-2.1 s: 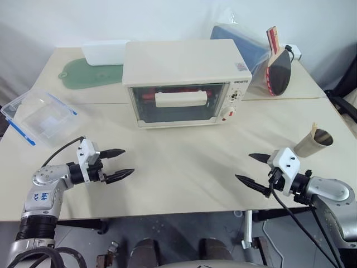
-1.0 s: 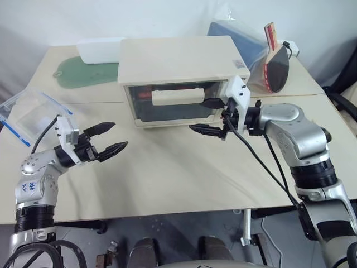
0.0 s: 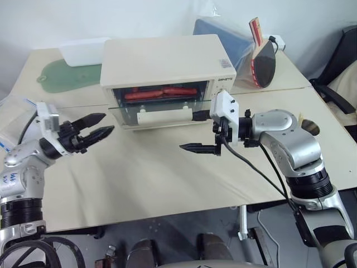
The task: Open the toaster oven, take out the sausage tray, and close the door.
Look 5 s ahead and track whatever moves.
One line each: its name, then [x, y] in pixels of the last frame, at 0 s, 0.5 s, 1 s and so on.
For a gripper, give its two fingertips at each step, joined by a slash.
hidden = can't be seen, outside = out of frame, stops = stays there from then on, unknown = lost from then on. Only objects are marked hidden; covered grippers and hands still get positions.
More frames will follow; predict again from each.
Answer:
glass oven door with white handle: [162, 113] [160, 119] [163, 128] [170, 133] [172, 143] [172, 149] [168, 150] [166, 151] [164, 151] [164, 152] [163, 154]
cream toaster oven: [167, 80] [167, 80] [167, 81] [178, 82] [179, 82] [179, 82] [172, 82] [168, 83] [166, 83] [167, 83] [168, 85]
metal baking tray: [161, 87] [161, 87] [162, 88] [170, 88] [171, 88] [171, 88] [165, 89] [162, 89] [160, 89] [160, 90] [161, 92]
red sausage: [143, 95] [143, 95] [144, 96] [153, 96] [154, 96] [154, 96] [147, 97] [144, 97] stops
red sausage: [180, 91] [180, 92] [181, 93] [189, 94] [189, 94] [189, 94] [183, 94] [180, 94] [178, 93] [179, 95] [180, 98]
red sausage: [136, 85] [135, 85] [136, 86] [145, 86] [146, 86] [146, 86] [139, 87] [136, 87] stops
left gripper: [106, 114]/[115, 127] [99, 113]/[101, 116] [128, 117]/[131, 120] [133, 123]/[134, 126] [139, 139]/[140, 141] [144, 150]/[146, 152] [139, 144]/[140, 145] [123, 132]/[125, 134] [118, 134]/[122, 137] [111, 130]/[123, 136] [105, 125]/[122, 135]
right gripper: [185, 117]/[179, 146] [183, 123]/[176, 152] [182, 138]/[175, 168] [201, 155]/[195, 178] [207, 144]/[202, 171] [195, 119]/[191, 148] [172, 105]/[170, 118] [168, 99]/[167, 112] [165, 98]/[164, 110] stops

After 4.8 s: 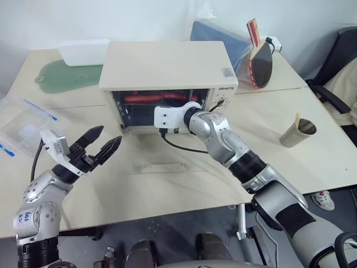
glass oven door with white handle: [164, 153] [162, 156] [159, 156] [159, 156] [159, 156] [158, 158] [157, 159] [158, 159] [159, 159] [161, 159] [164, 159]
cream toaster oven: [168, 84] [167, 87] [165, 88] [165, 88] [165, 88] [165, 90] [164, 90] [165, 90] [166, 90] [169, 90] [173, 91]
metal baking tray: [161, 91] [162, 94] [159, 95] [159, 95] [160, 96] [159, 99] [158, 100] [159, 100] [160, 100] [163, 105] [166, 111]
red sausage: [143, 99] [144, 100] [142, 101] [141, 102] [142, 103] [140, 106] [139, 108] [140, 107] [141, 108] [144, 115] [146, 124]
red sausage: [180, 97] [181, 100] [178, 101] [178, 102] [179, 103] [178, 106] [178, 108] [178, 108] [180, 108] [183, 114] [186, 122]
red sausage: [136, 88] [136, 89] [134, 91] [133, 91] [134, 92] [133, 94] [132, 95] [133, 95] [134, 96] [136, 101] [138, 107]
left gripper: [104, 126]/[122, 136] [106, 124]/[124, 134] [109, 125]/[127, 135] [111, 125]/[128, 135] [111, 126]/[128, 136] [111, 125]/[128, 135] [111, 124]/[129, 134] [113, 123]/[130, 133] [115, 124]/[131, 134] [112, 122]/[128, 130] [108, 119]/[123, 126]
right gripper: [164, 99]/[163, 107] [165, 102]/[164, 107] [162, 103]/[162, 107] [161, 103]/[161, 107] [161, 105]/[161, 108] [160, 108]/[160, 111] [159, 109]/[159, 112] [160, 109]/[160, 112] [161, 109]/[161, 112] [164, 116]/[164, 119] [167, 125]/[167, 128]

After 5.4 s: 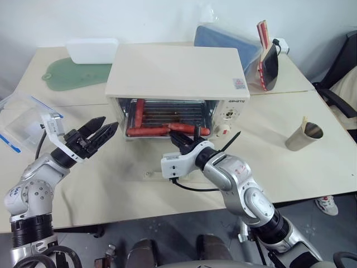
glass oven door with white handle: [167, 160] [171, 163] [173, 164] [173, 163] [172, 162] [171, 161] [169, 160] [168, 159] stops
metal baking tray: [168, 116] [172, 125] [174, 129] [174, 129] [175, 131] [176, 134] [174, 137] [172, 141] [170, 144] [167, 147] [165, 147]
red sausage: [148, 131] [152, 140] [155, 145] [155, 145] [156, 147] [157, 152] [155, 154] [154, 159] [154, 164] [152, 169] [151, 169]
red sausage: [189, 129] [194, 135] [197, 138] [197, 138] [198, 139] [199, 142] [198, 144] [198, 146] [197, 149] [195, 150] [193, 150]
red sausage: [139, 112] [142, 120] [143, 123] [143, 124] [142, 128] [141, 135] [137, 137] [134, 141] [132, 145] [128, 149] [128, 149]
left gripper: [105, 117]/[119, 122] [107, 121]/[119, 126] [113, 123]/[123, 129] [122, 122]/[127, 125] [126, 116]/[129, 118] [128, 108]/[131, 111] [127, 107]/[130, 110] [113, 110]/[118, 113] [105, 125]/[111, 130] [106, 146]/[109, 158] [126, 153]/[127, 164]
right gripper: [169, 132]/[170, 135] [174, 139]/[175, 142] [177, 143]/[177, 146] [177, 143]/[177, 146] [178, 144]/[178, 147] [179, 148]/[180, 151] [178, 149]/[178, 152] [178, 153]/[178, 156] [178, 157]/[178, 159] [177, 160]/[177, 162] [175, 159]/[175, 161]

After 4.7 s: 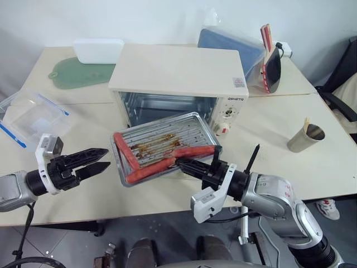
glass oven door with white handle: [168, 158] [167, 158] [167, 158] [167, 158] [167, 158] [165, 158] [166, 158] [166, 159] [166, 155] [164, 137] [171, 111]
metal baking tray: [165, 149] [165, 146] [166, 147] [165, 151] [163, 155] [146, 168] [118, 177] [89, 187] [62, 189] [59, 193] [85, 191]
red sausage: [151, 170] [151, 168] [152, 169] [152, 174] [150, 177] [135, 189] [116, 201] [98, 212] [78, 211] [75, 212] [97, 212]
red sausage: [194, 151] [193, 149] [193, 151] [191, 156] [189, 159] [174, 168] [150, 170] [127, 172] [99, 170] [94, 170] [118, 173]
red sausage: [127, 151] [134, 148] [144, 148] [144, 153] [143, 157] [128, 169] [104, 182] [80, 196] [56, 199] [54, 202] [80, 199]
left gripper: [109, 150]/[110, 163] [131, 150]/[131, 162] [140, 147]/[138, 156] [141, 152]/[141, 155] [140, 155]/[139, 158] [124, 169]/[124, 172] [98, 184]/[99, 187] [71, 199]/[73, 202] [45, 205]/[47, 207] [43, 210]/[45, 212] [70, 204]/[73, 206]
right gripper: [175, 160]/[175, 163] [175, 158]/[175, 161] [175, 159]/[175, 163] [178, 164]/[180, 175] [184, 168]/[189, 194] [201, 167]/[204, 198] [211, 169]/[212, 184] [215, 172]/[215, 174] [196, 167]/[196, 169] [193, 147]/[193, 149] [197, 135]/[197, 136]

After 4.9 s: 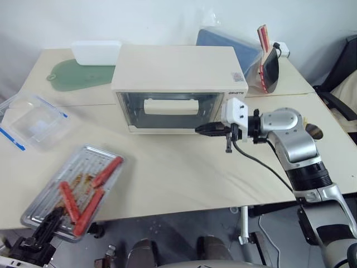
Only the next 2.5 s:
glass oven door with white handle: [171, 111] [172, 112] [175, 111] [183, 111] [186, 111] [178, 111]
cream toaster oven: [178, 88] [180, 88] [183, 88] [193, 88] [196, 88] [186, 87]
metal baking tray: [74, 193] [129, 186] [163, 169] [176, 172] [181, 170] [176, 171]
red sausage: [89, 212] [129, 209] [152, 188] [161, 189] [165, 185] [159, 186]
red sausage: [107, 172] [160, 176] [187, 169] [197, 178] [207, 171] [202, 171]
red sausage: [70, 202] [119, 190] [148, 169] [162, 170] [167, 168] [162, 169]
left gripper: [60, 207]/[62, 209] [111, 191]/[113, 193] [142, 169]/[142, 171] [156, 167]/[156, 169] [166, 157]/[163, 160] [131, 155]/[128, 156]
right gripper: [195, 129]/[195, 131] [206, 157]/[206, 159] [221, 162]/[221, 164] [237, 164]/[237, 166] [235, 160]/[235, 162] [243, 160]/[243, 173]

